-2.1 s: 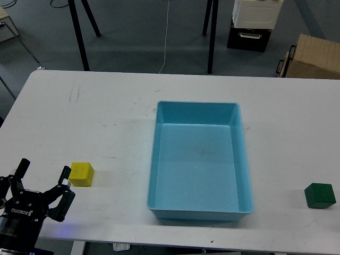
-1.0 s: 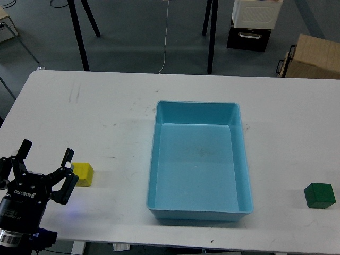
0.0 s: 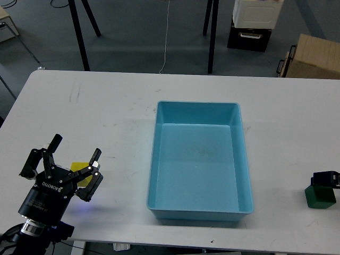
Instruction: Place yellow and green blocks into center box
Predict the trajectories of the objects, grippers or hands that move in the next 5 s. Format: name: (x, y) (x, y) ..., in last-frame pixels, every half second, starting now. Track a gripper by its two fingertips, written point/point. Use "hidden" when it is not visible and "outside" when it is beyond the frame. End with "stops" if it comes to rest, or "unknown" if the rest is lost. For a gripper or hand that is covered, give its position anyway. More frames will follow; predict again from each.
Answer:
green cube: (320, 196) (320, 196) (318, 173) (258, 110) (213, 155) (197, 165) (191, 167) stops
robot's left gripper: (65, 138)/(100, 152) (65, 141)/(100, 155) (65, 143)/(100, 156) (74, 145)/(108, 160) (74, 148)/(108, 163) (74, 148)/(107, 163) (74, 148)/(108, 163) (76, 146)/(109, 162) (77, 143)/(110, 159) (77, 141)/(110, 156) (30, 113)/(70, 121)
robot's right gripper: (313, 182)/outside (307, 197)/(313, 198) (314, 185)/(314, 185) (250, 116)/(250, 116) (208, 161)/(208, 161) (178, 170)/(205, 162) (172, 92)/(199, 99) outside/(258, 4) outside outside outside

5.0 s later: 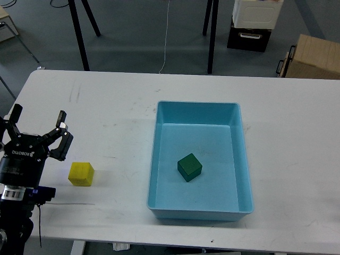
yellow cube: (81, 174) (81, 174) (81, 174) (81, 174) (81, 174) (81, 174) (80, 172) (83, 167) (163, 120) (198, 161) (198, 162)
robot's left gripper: (28, 110)/(68, 118) outside/(43, 43) (132, 73)/(131, 111) (108, 155)/(80, 165) (80, 161)/(49, 164) (87, 168)/(57, 171) (87, 175)/(77, 175) (84, 153)/(84, 153) (171, 122)/(171, 122) (206, 161)/(190, 154) (209, 159)/(179, 151)

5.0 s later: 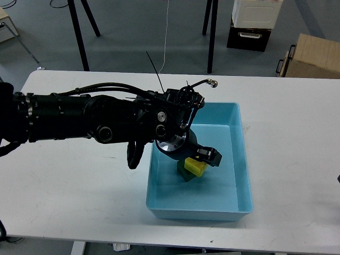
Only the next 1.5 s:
robot's left gripper: (209, 159)/(179, 151) (245, 74)/(215, 97) outside (48, 77)/(90, 99)
robot's right gripper: outside outside outside/(339, 137) outside/(332, 144)

